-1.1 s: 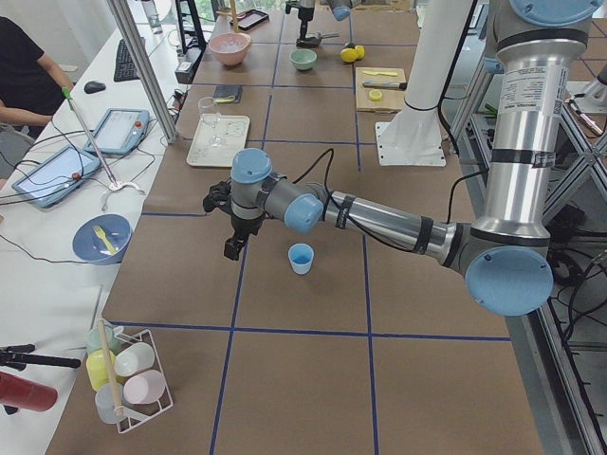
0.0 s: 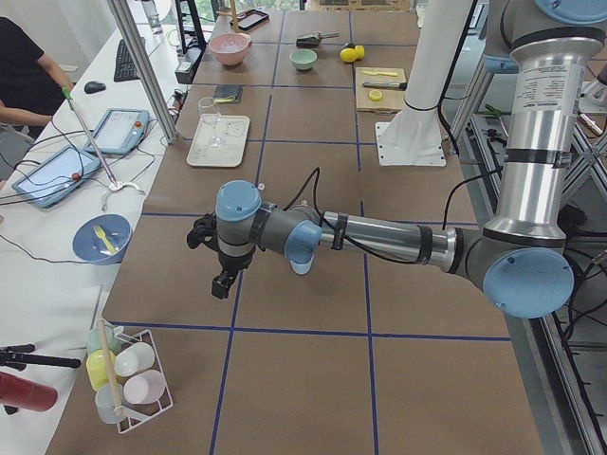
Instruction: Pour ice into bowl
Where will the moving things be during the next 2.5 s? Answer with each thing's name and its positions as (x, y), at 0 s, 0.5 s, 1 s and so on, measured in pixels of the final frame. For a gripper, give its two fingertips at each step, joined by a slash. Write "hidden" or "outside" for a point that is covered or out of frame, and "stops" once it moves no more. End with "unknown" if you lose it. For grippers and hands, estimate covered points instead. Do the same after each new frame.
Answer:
robot's left gripper: (225, 295)/(244, 268) (233, 310)/(250, 280) (243, 320)/(257, 288) stops

